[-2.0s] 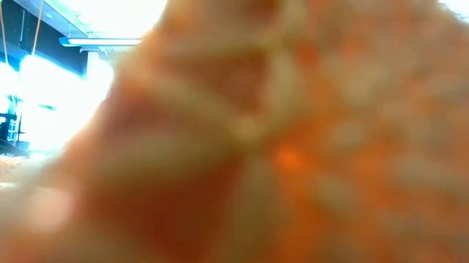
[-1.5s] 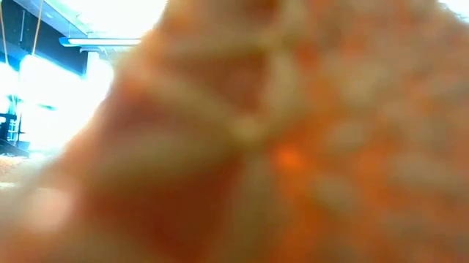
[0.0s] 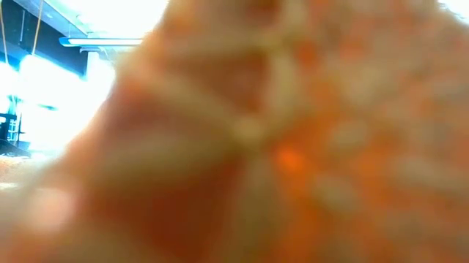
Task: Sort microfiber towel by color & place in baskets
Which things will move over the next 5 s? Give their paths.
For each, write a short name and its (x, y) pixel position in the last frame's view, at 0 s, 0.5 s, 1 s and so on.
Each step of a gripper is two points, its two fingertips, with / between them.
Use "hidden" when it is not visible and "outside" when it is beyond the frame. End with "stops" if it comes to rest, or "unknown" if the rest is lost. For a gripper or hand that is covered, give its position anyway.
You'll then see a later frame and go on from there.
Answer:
robot's left gripper: outside outside (119, 2)/outside (125, 8)/outside stops
robot's right gripper: outside (302, 42)/(326, 55) (237, 80)/(250, 87) (226, 122)/(237, 125) (224, 155)/(235, 154) (232, 169)/(233, 169) (239, 91)/(240, 91) (281, 19)/(282, 19) (357, 27)/(357, 27) (425, 20)/(425, 20) (458, 55)/(458, 55)

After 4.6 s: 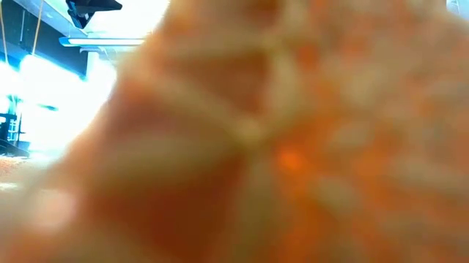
robot's left gripper: (124, 7)/outside (124, 7)/outside (124, 7)/outside (129, 15)/(127, 3) stops
robot's right gripper: (436, 31)/(436, 31) (459, 56)/(459, 56) (450, 29)/(450, 29) outside outside (436, 45)/(436, 45) (456, 124)/(456, 124) (440, 148)/(440, 148) (444, 167)/(444, 167) (447, 129)/(440, 132) (426, 65)/(424, 77)

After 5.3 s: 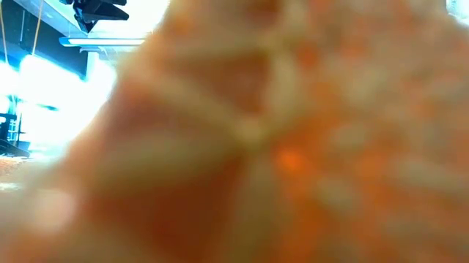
light green microfiber towel: hidden hidden hidden hidden hidden (72, 145) (91, 125) (110, 106) hidden hidden hidden
robot's left gripper: (130, 17)/(128, 5) (128, 25)/(127, 15) (107, 55)/(109, 51) (102, 110)/(107, 111) (104, 146)/(110, 148) (96, 155)/(97, 155) (113, 71)/(113, 71) (164, 51)/(164, 51) (247, 4)/(247, 4) (258, 0)/outside (241, 3)/outside
robot's right gripper: (393, 55)/(395, 67) (318, 11)/(318, 21) (282, 14)/(283, 15) (263, 13)/(263, 13) (262, 15)/(262, 15) (262, 15)/(262, 15) (261, 19)/(262, 22) (255, 2)/(259, 17) (247, 11)/(247, 27) (246, 27)/(247, 29) (262, 42)/(262, 42)

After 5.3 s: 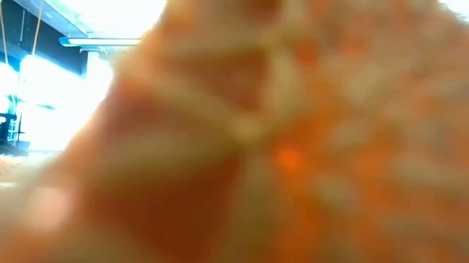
robot's left gripper: (218, 4)/outside (166, 31)/(168, 25) (144, 40)/(144, 33) (148, 36)/(147, 28) (148, 35)/(149, 27) (153, 30)/(154, 21) (153, 30)/(154, 21) (154, 31)/(155, 22) (154, 32)/(155, 23) (141, 39)/(143, 30) (127, 35)/(130, 27)
robot's right gripper: (292, 31)/(292, 31) outside outside outside outside outside outside outside (309, 9)/(310, 10) (243, 32)/(243, 32) (240, 65)/(240, 65)

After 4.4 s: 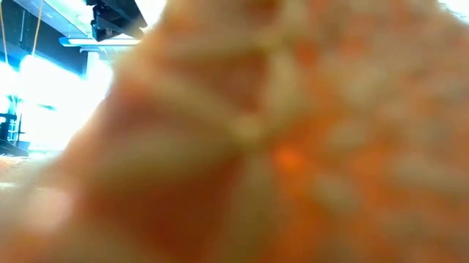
orange microfiber towel: hidden hidden hidden hidden hidden hidden hidden hidden (93, 84) (148, 81) (179, 79)
robot's left gripper: (144, 38)/(146, 29) (128, 39)/(132, 30) (121, 24)/(122, 23) (62, 55)/(63, 53) outside outside outside (68, 52)/(69, 51) (119, 41)/(119, 41) (161, 35)/(161, 35) (183, 24)/(183, 24)
robot's right gripper: (248, 28)/(248, 28) (239, 63)/(239, 63) (239, 66)/(239, 66) (236, 65)/(236, 65) (235, 63)/(235, 63) (234, 57)/(234, 57) (234, 58)/(234, 58) (233, 58)/(233, 58) (213, 35)/(213, 35) (202, 6)/(208, 16) (179, 25)/(191, 41)

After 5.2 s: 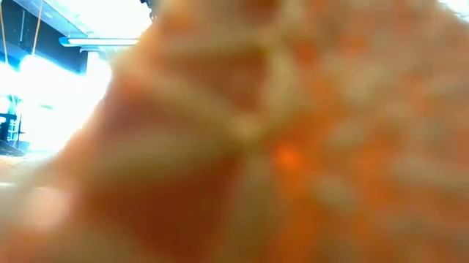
robot's left gripper: (190, 9)/(190, 9) outside (182, 19)/(181, 9) (172, 6)/outside (174, 12)/(175, 2) (174, 11)/(176, 1) (175, 16)/(178, 5) (177, 19)/(179, 10) (177, 19)/(178, 10) (177, 30)/(179, 22) (188, 68)/(191, 63)
robot's right gripper: (176, 33)/(189, 48) (181, 38)/(185, 43) (209, 31)/(209, 32) (314, 16)/(314, 17) (403, 33)/(403, 33) (433, 122)/(433, 122) (449, 171)/(447, 171) (432, 125)/(425, 126) (421, 67)/(418, 72) (403, 67)/(409, 72) (346, 46)/(347, 47)

